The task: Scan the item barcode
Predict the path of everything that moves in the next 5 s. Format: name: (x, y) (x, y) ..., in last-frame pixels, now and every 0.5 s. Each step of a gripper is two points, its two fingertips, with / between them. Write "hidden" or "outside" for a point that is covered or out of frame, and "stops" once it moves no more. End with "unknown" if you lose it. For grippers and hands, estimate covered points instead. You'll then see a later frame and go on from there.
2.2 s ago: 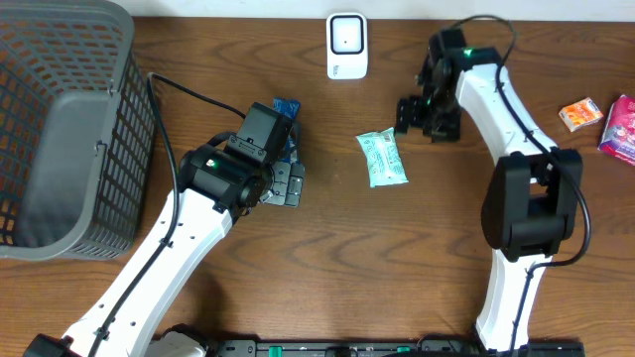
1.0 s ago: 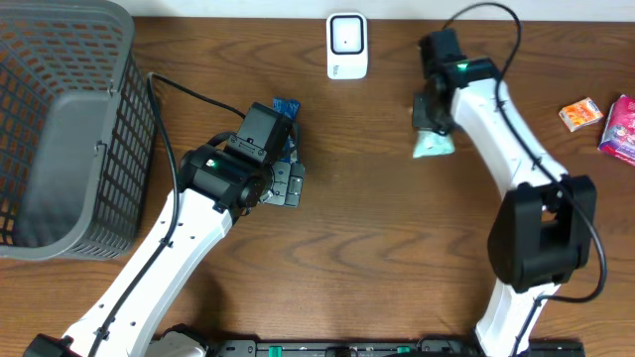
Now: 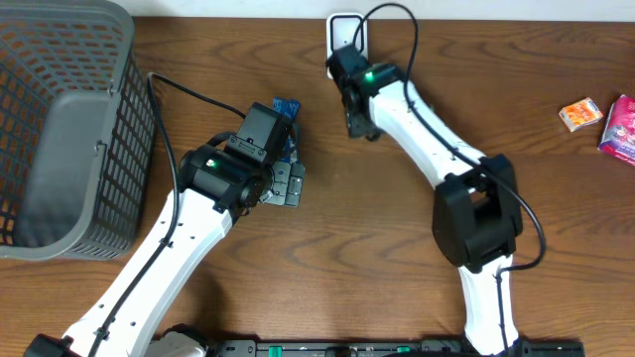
mint green wipes packet: hidden (446, 142) (447, 143) (448, 145) (392, 121) (364, 131) (372, 138) (378, 140) (373, 139) (358, 135) (343, 130)
right gripper: (355, 135)/(377, 137) (427, 109)/(464, 112) (427, 136)/(454, 135) (428, 156)/(444, 152) (386, 125)/(391, 128) (367, 129)/(370, 133) (396, 132)/(403, 142) (392, 131)/(402, 142) (374, 134)/(380, 140) (362, 116)/(367, 121) (351, 93)/(356, 98)

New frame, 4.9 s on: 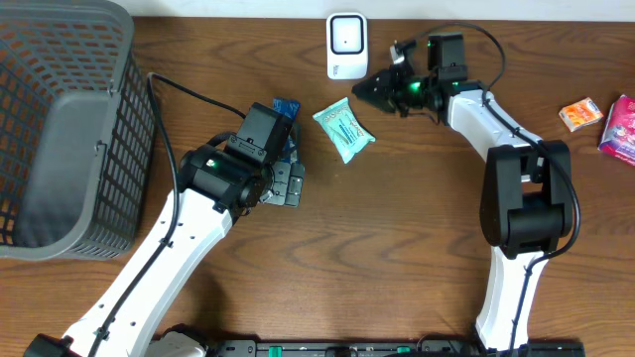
mint green wipes packet: (343, 130) (343, 130) (343, 131) (347, 99) (355, 22) (375, 27) (498, 67) (586, 139) (600, 155) stops
right gripper: (352, 89)/(357, 94) (347, 110)/(352, 116) (341, 131)/(347, 137) (343, 101)/(348, 107) (351, 28)/(353, 36) (370, 34)/(372, 41) (496, 68)/(499, 74) (570, 103)/(582, 113) (522, 100)/(533, 110) (379, 102)/(389, 114) (314, 124)/(321, 135)

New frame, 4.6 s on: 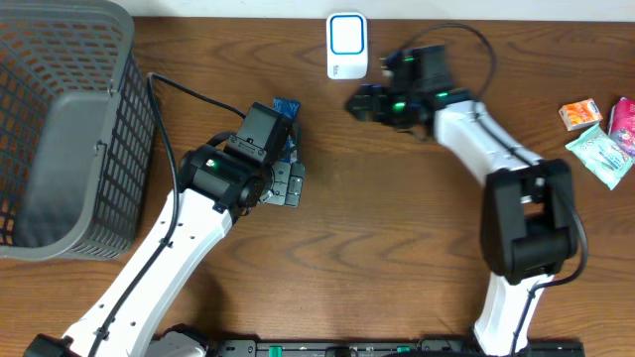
blue Oreo pack: (287, 137) (287, 135) (303, 132) (349, 150) (374, 165) (374, 165) (376, 165) (374, 152) (372, 139) (366, 150) (360, 162)
right gripper: (347, 103)/(357, 116) (306, 129)/(312, 139) (303, 138)/(307, 146) (346, 155)/(355, 159) (363, 163)/(399, 168) (349, 164)/(381, 159) (357, 186)/(382, 173) (360, 157)/(374, 152) (362, 127)/(366, 132) (381, 134)/(391, 142) (400, 142)/(417, 153)

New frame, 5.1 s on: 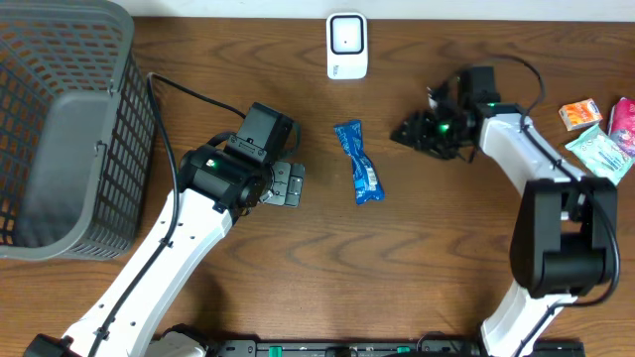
blue Oreo pack: (360, 162) (360, 162) (354, 165) (400, 156) (402, 156) (403, 160) (402, 163) (392, 168) (382, 170) (383, 169) (387, 168)
right gripper: (391, 135)/(407, 145) (355, 145)/(366, 151) (350, 156)/(355, 161) (383, 161)/(400, 159) (372, 189)/(388, 180) (395, 159)/(421, 156) (407, 147)/(437, 148) (386, 173)/(410, 173) (367, 160)/(398, 155) (386, 131)/(411, 130) (394, 142)/(409, 142)

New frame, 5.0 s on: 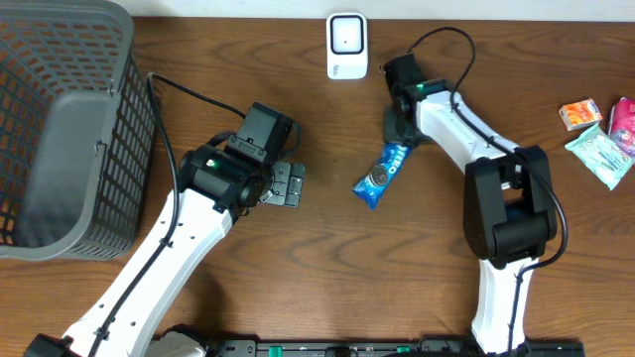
blue Oreo pack: (387, 168) (395, 173) (389, 162) (384, 152) (384, 152) (385, 154) (385, 155) (394, 160) (405, 165) stops
right gripper: (394, 142)/(409, 142) (402, 150)/(429, 150) (380, 144)/(409, 143) (359, 138)/(389, 136) (355, 145)/(385, 143) (366, 143)/(398, 141) (393, 140)/(424, 141) (415, 153)/(444, 156) (421, 147)/(452, 147) (393, 157)/(411, 166) (399, 175)/(415, 182)

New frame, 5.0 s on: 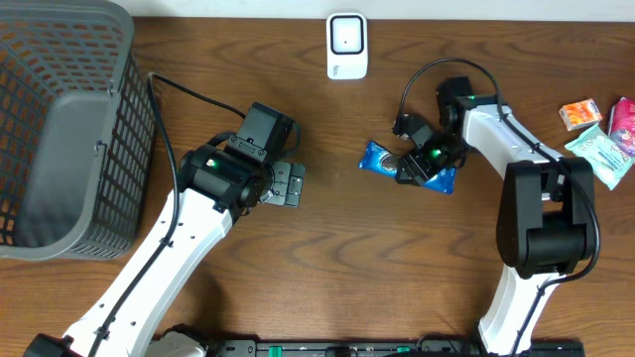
blue Oreo pack: (408, 168) (375, 166) (366, 145) (358, 124) (349, 103) (354, 58) (359, 35) (474, 72) (584, 127) (583, 148) (584, 148)
right gripper: (399, 175)/(415, 182) (370, 166)/(378, 170) (361, 141)/(368, 145) (352, 116)/(358, 121) (342, 91)/(347, 96) (351, 46)/(354, 53) (361, 22)/(364, 30) (473, 57)/(478, 64) (576, 104)/(587, 114) (590, 109)/(606, 120) (555, 173)/(575, 156)

